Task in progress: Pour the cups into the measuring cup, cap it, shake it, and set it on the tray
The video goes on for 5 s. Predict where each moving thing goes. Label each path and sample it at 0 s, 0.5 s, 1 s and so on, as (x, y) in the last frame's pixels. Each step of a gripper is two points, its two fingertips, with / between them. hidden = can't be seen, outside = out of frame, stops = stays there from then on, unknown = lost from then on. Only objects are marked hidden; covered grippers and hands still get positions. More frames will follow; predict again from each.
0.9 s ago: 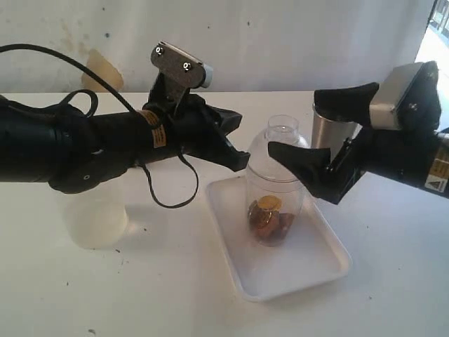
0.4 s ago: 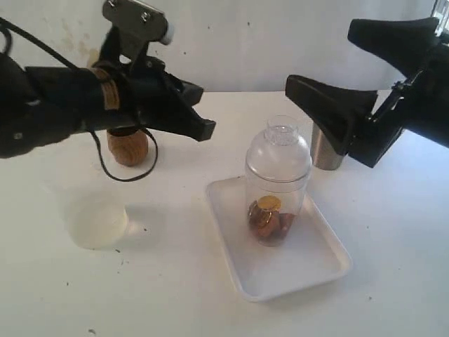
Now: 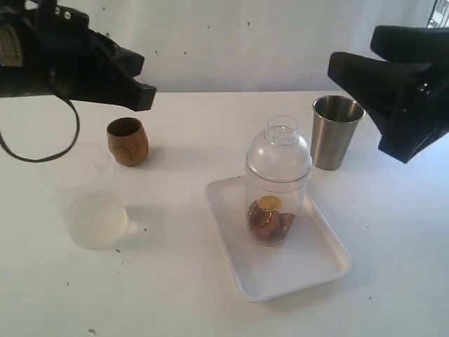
robot's left gripper: (141, 62)/(141, 62) (51, 19)/(51, 19) outside outside outside outside outside outside stops
robot's right gripper: (328, 56)/(368, 31) (370, 31)/(370, 31) (413, 2)/(413, 2) (413, 2)/(413, 2) (413, 2)/(413, 2) (413, 2)/(413, 2) (413, 2)/(413, 2) (413, 2)/(413, 2) (414, 2)/(414, 2) (411, 12)/(411, 12) outside

